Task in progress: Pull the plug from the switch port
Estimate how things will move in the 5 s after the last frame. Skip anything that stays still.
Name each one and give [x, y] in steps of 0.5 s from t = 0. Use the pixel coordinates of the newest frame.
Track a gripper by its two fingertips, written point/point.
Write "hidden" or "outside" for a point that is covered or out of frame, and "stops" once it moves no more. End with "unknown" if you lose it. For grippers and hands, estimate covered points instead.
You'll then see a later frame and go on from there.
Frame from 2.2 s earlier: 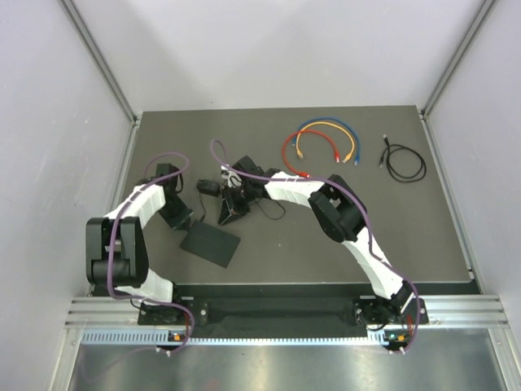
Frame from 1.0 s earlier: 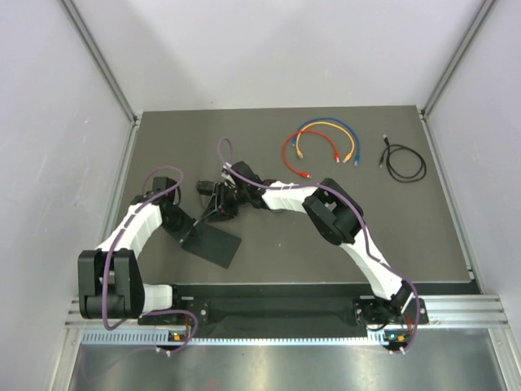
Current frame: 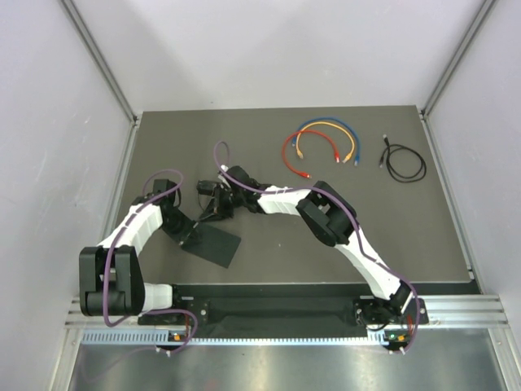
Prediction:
black power adapter with cord: [221, 193] [221, 192] [221, 190] [224, 176] [226, 169] [226, 165] [224, 156] [230, 152] [236, 157] [251, 161] [264, 163]
robot's left gripper: [198, 241]/[198, 241] [199, 242]/[199, 242] [202, 245]/[202, 245] [202, 246]/[202, 246] [199, 243]/[199, 243] [203, 225]/[204, 225] [206, 230]/[207, 229] [206, 228]/[209, 226] [203, 224]/[209, 219] [204, 235]/[207, 231] [204, 238]/[207, 234]
robot's right gripper: [201, 220]/[201, 220] [201, 218]/[201, 218] [201, 217]/[201, 217] [211, 195]/[211, 195] [211, 180]/[211, 180] [232, 177]/[232, 177] [226, 156]/[226, 156] [248, 142]/[256, 146] [251, 146]/[269, 150] [265, 165]/[284, 166] [220, 152]/[220, 152]

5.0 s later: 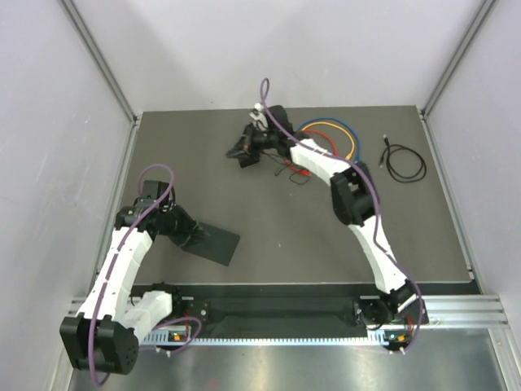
black network switch: [210, 243] [210, 243] [210, 243] [210, 243] [211, 243] [211, 243] [212, 237] [208, 226] stops
black power adapter with cord: [265, 164] [243, 158] [242, 154] [243, 148] stops
robot's left gripper: [204, 238]/[207, 234] [204, 240]/[208, 237] [206, 237]/[209, 234] [200, 239]/[204, 237] [190, 262]/[190, 262] [190, 265]/[190, 265] [190, 240]/[190, 240] [216, 193]/[216, 193] [182, 193]/[182, 193] [177, 243]/[177, 243] [183, 244]/[183, 244]
robot's right gripper: [226, 156]/[226, 156] [222, 133]/[220, 154] [233, 148]/[235, 170] [233, 195]/[247, 206] [227, 228]/[227, 228] [229, 232]/[229, 232] [229, 234]/[229, 234] [219, 230]/[219, 230] [235, 222]/[235, 222] [239, 204]/[239, 204] [237, 211]/[237, 211]

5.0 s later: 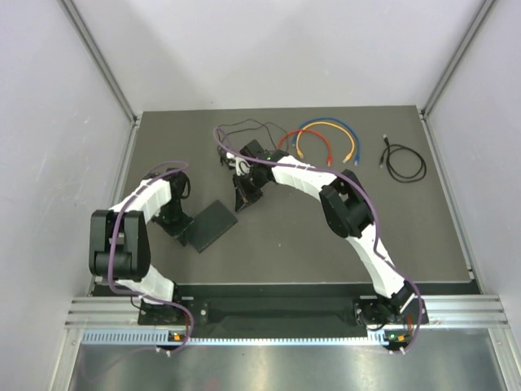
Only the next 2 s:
black network switch: [208, 226] [207, 221] [203, 218] [199, 216] [199, 216]
robot's left gripper: [184, 244]/[184, 244] [181, 226]/[181, 226] [180, 203]/[180, 203] [179, 194]/[181, 193] [217, 222]/[234, 207]
robot's right gripper: [237, 212]/[237, 212] [234, 216]/[234, 216] [227, 215]/[227, 215] [257, 210]/[261, 210] [288, 232]/[314, 232]

